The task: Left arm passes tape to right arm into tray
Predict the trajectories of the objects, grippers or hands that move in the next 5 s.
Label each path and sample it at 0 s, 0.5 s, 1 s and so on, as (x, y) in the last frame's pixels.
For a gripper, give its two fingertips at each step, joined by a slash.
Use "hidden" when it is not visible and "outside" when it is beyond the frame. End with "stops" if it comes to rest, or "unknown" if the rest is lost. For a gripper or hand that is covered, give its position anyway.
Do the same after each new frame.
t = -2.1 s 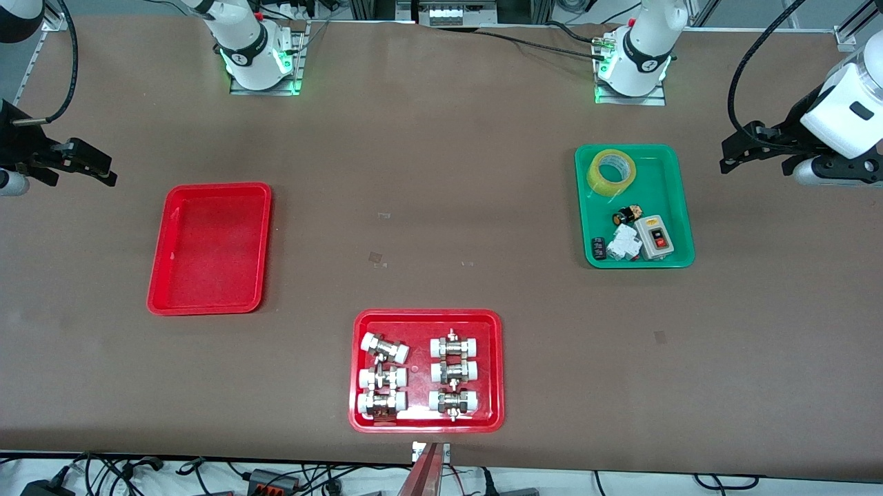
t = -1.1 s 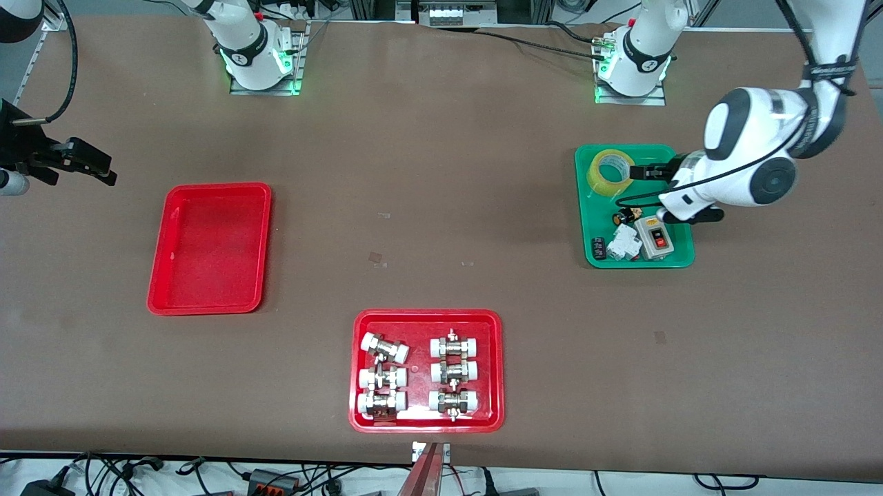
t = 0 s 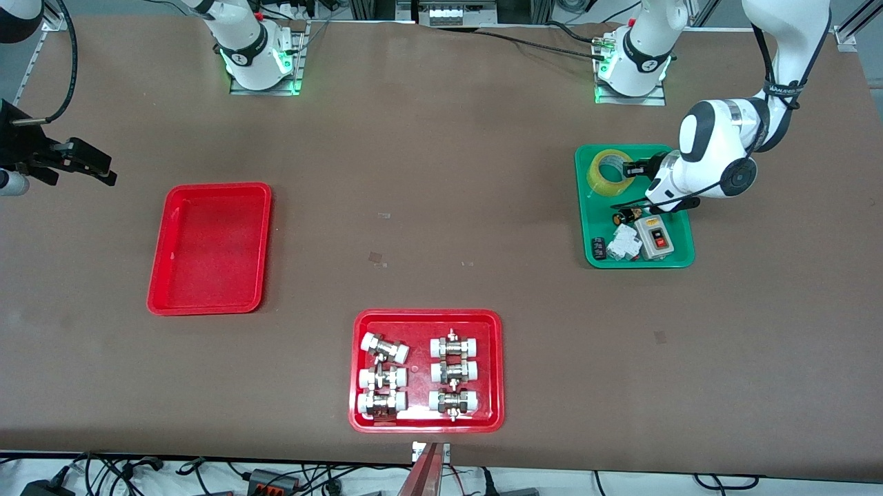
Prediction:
yellow tape roll: (611, 172) (609, 173) (605, 173) (567, 169) (477, 167) (388, 164) (370, 166) (373, 170) stops
robot's left gripper: (623, 167)/(639, 164) (622, 166)/(629, 165) (630, 173)/(637, 173) (588, 143)/(597, 145) (461, 126)/(469, 129) (390, 157)/(399, 156) (390, 160)/(399, 159) stops
robot's right gripper: (56, 181)/(110, 182) (56, 181)/(110, 182) (57, 181)/(111, 182) (57, 177)/(112, 177) (78, 162)/(129, 161) (119, 185)/(161, 179) (215, 182)/(236, 162) (312, 201)/(338, 177) (340, 201)/(368, 175) (338, 196)/(368, 170) (346, 191)/(376, 164)

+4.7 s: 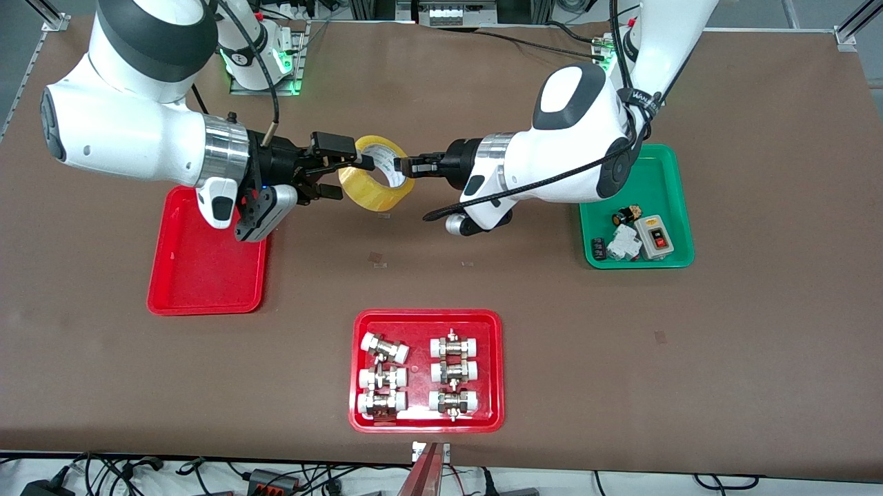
yellow tape roll: (375, 174) (377, 174) (377, 174) (377, 174) (366, 181) (311, 213) (237, 248) (223, 248) (213, 248) stops
robot's left gripper: (394, 165)/(403, 163) (394, 165)/(403, 163) (394, 165)/(403, 163) (394, 164)/(403, 163) (393, 159)/(412, 157) (525, 172)/(563, 169) (639, 194)/(683, 205) (686, 159)/(736, 175) (711, 145)/(764, 158) (744, 151)/(805, 161) (727, 158)/(788, 164)
robot's right gripper: (341, 194)/(371, 166) (346, 192)/(377, 164) (348, 191)/(375, 167) (356, 186)/(374, 171) (354, 188)/(372, 173) (295, 225)/(310, 216) (197, 252)/(205, 252) (188, 248)/(194, 248) (200, 255)/(205, 254) (204, 254)/(209, 252) (188, 254)/(201, 248)

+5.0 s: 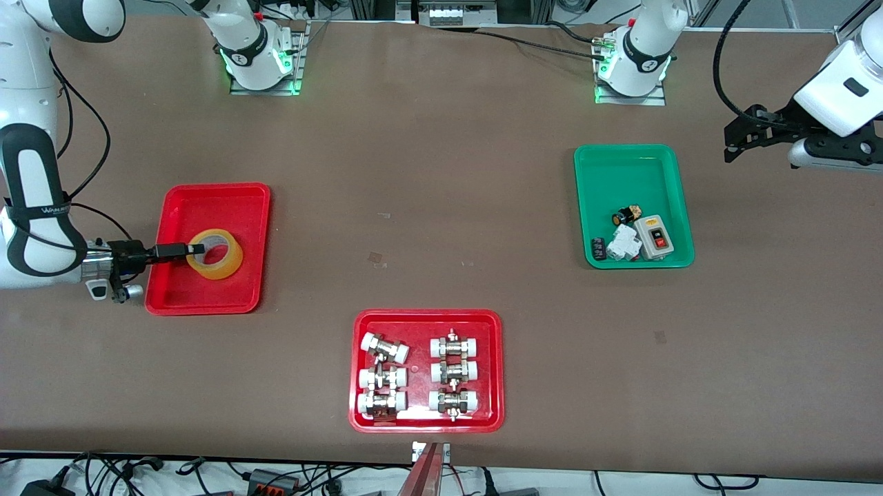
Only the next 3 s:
robot's left gripper: (727, 158)/(788, 164) (727, 167)/(787, 172) (733, 171)/(792, 173) stops
robot's right gripper: (188, 254)/(201, 248) (117, 252)/(143, 242) (95, 230)/(143, 229) (37, 221)/(94, 224) (29, 230)/(88, 233) (43, 215)/(98, 218) (47, 194)/(102, 197)

